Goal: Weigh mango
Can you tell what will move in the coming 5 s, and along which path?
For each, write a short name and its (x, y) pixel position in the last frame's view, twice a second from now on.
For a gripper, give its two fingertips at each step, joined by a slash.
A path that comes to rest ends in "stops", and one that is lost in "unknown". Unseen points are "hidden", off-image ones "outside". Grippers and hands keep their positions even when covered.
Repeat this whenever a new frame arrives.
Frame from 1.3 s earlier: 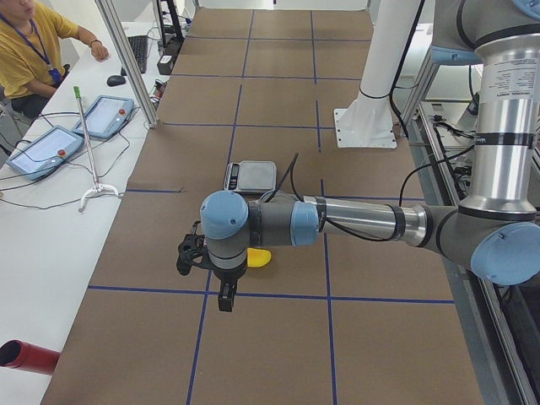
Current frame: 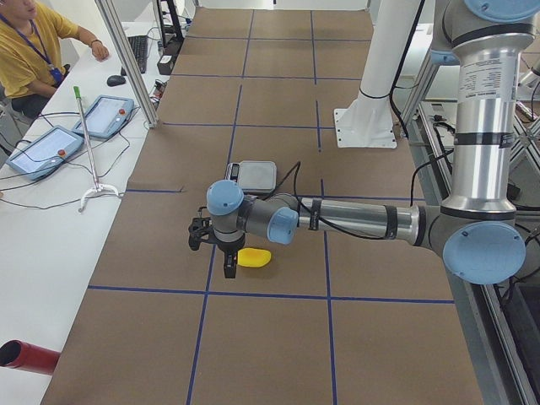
yellow mango: (252, 257) (252, 257) (252, 257) (252, 257) (252, 245) (252, 210) (251, 176) (252, 171) (252, 171) (252, 171) hidden
black robot gripper: (229, 277)/(233, 253) (243, 274)/(245, 251) (248, 271)/(249, 251) (251, 269)/(252, 251) (254, 255)/(254, 239) (255, 218)/(255, 205) (256, 181)/(256, 171) (257, 176)/(257, 165) (251, 176)/(252, 162) (238, 190)/(240, 173) (226, 243)/(230, 222)

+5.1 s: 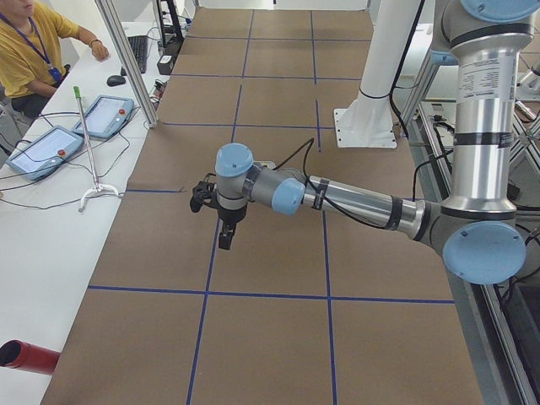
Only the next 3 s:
black robot gripper: (224, 248)/(229, 227) (233, 278)/(236, 254) (241, 308)/(243, 282) (243, 312)/(245, 286) (244, 308)/(245, 282) (245, 305)/(246, 278) (247, 305)/(249, 278)

